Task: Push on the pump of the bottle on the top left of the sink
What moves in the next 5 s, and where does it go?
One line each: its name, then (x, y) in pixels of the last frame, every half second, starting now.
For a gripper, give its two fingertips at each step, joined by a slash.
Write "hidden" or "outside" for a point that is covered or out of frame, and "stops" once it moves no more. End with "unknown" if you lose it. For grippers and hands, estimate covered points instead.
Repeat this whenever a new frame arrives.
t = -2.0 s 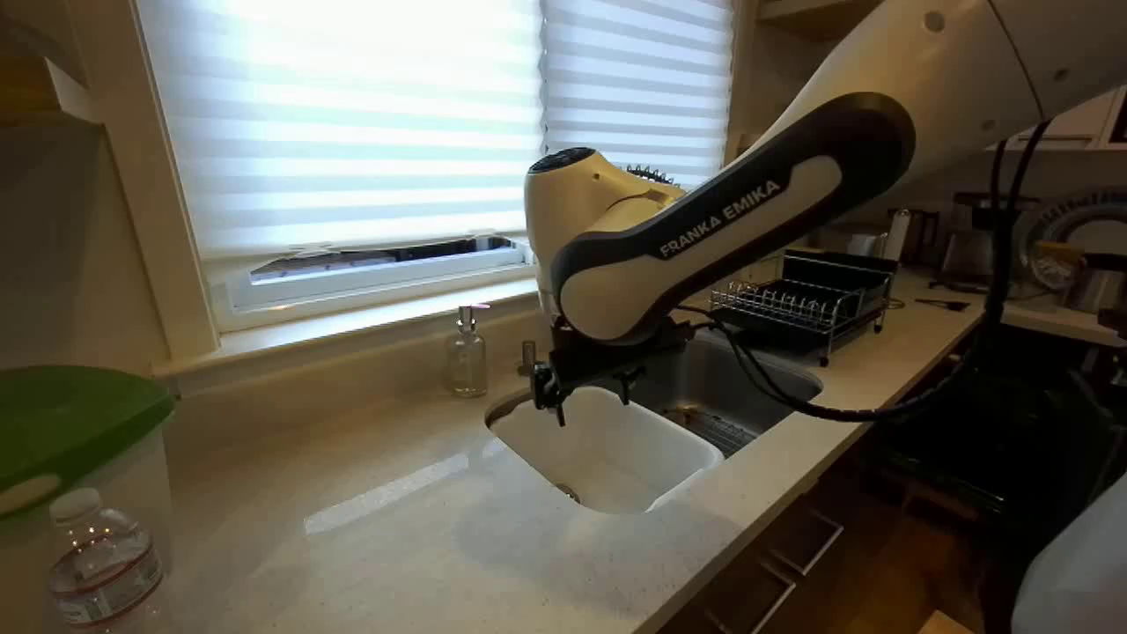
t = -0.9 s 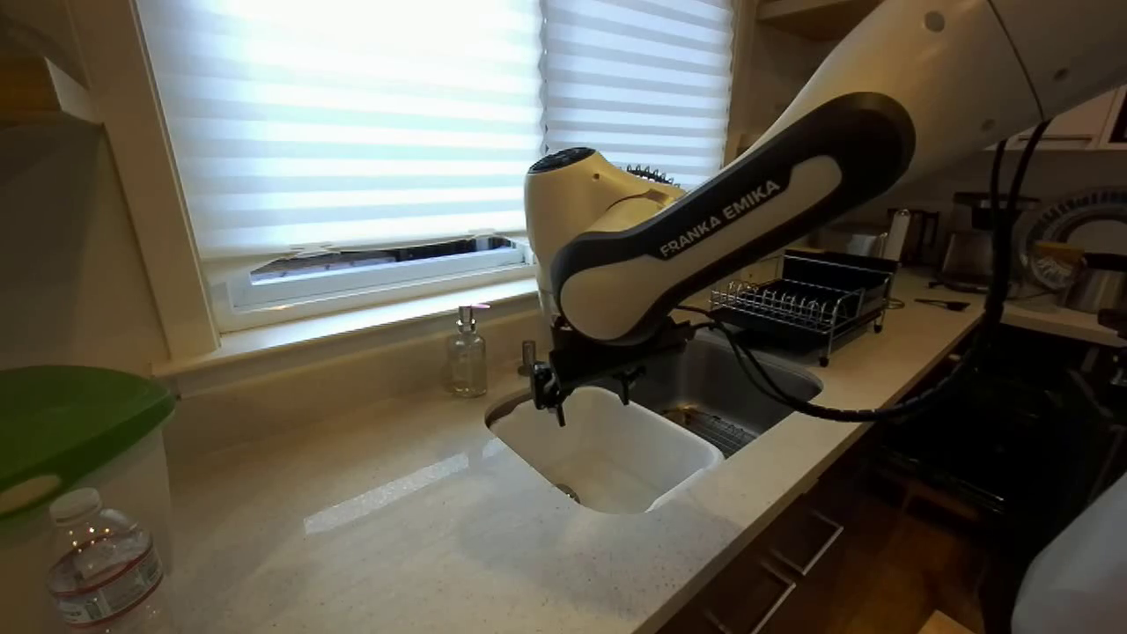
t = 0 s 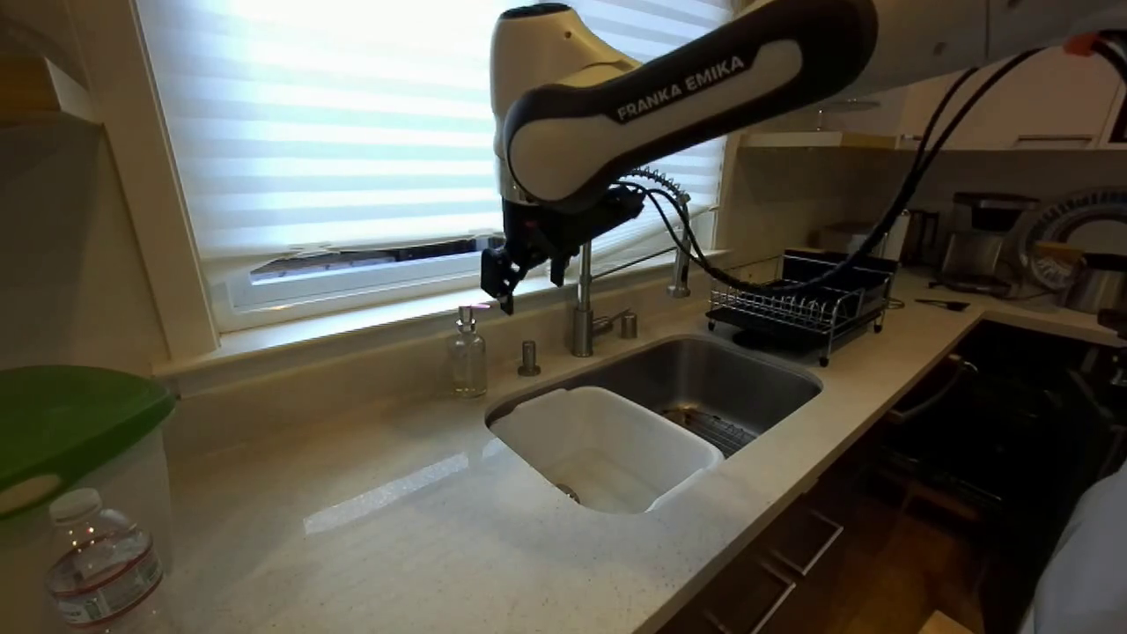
gripper: (556, 284)/(511, 310) (510, 253)/(480, 280) (486, 266)/(464, 292) (487, 267)/(465, 292) (487, 266)/(465, 291) (481, 269)/(462, 294) (478, 278)/(462, 303) (477, 290)/(462, 314) (476, 299)/(460, 321) (473, 305)/(459, 323) (471, 307)/(460, 322)

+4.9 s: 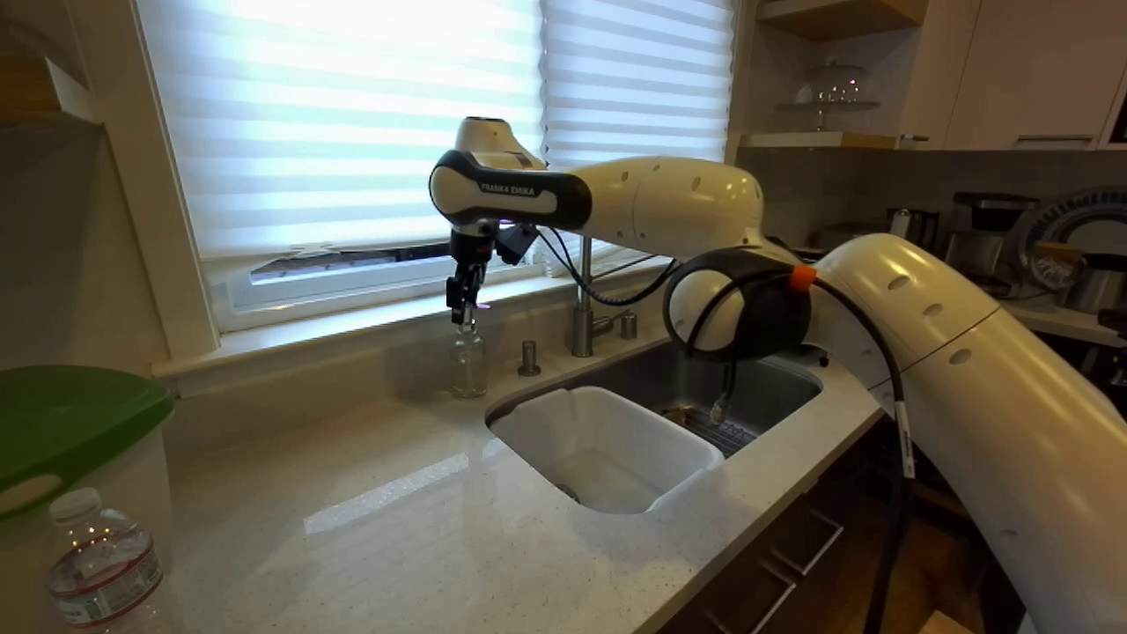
gripper: (471, 307)/(460, 322) (469, 312)/(462, 322) (468, 314)/(463, 321) (474, 317)/(468, 323) (476, 319)/(470, 325) (477, 319)/(469, 325) (481, 312)/(464, 326) (479, 299)/(461, 313) (476, 294)/(467, 301) stops

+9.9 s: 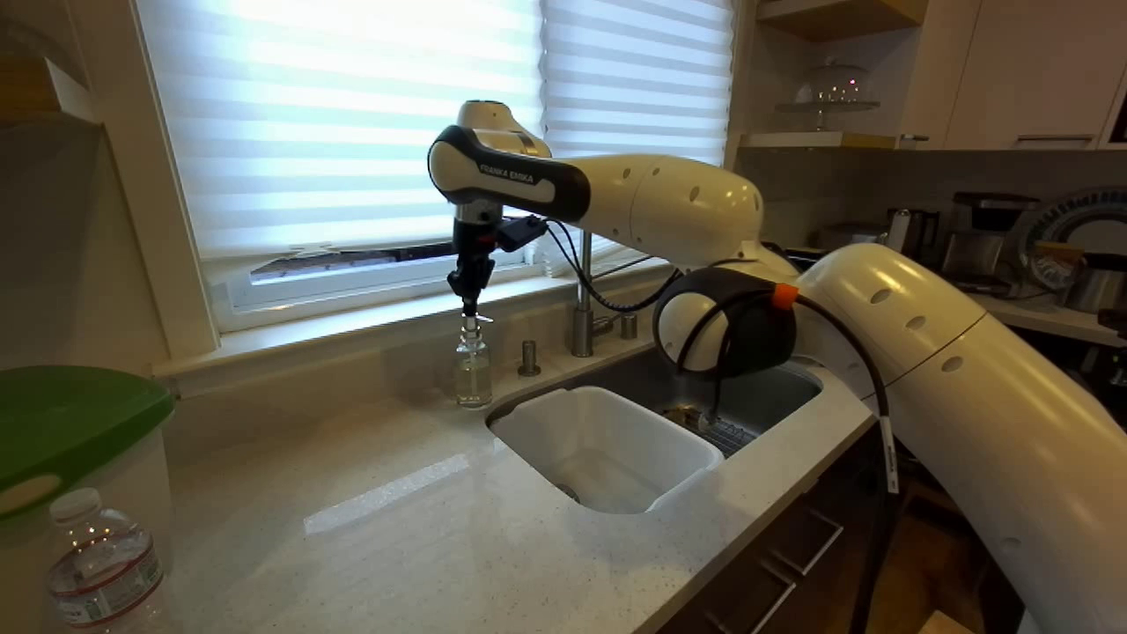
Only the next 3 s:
gripper: (472, 313)/(471, 314) (473, 315)/(473, 315) (473, 315)/(473, 315) (470, 314)/(470, 314) (469, 313)/(469, 313) (467, 306)/(467, 306) (465, 290)/(463, 291)

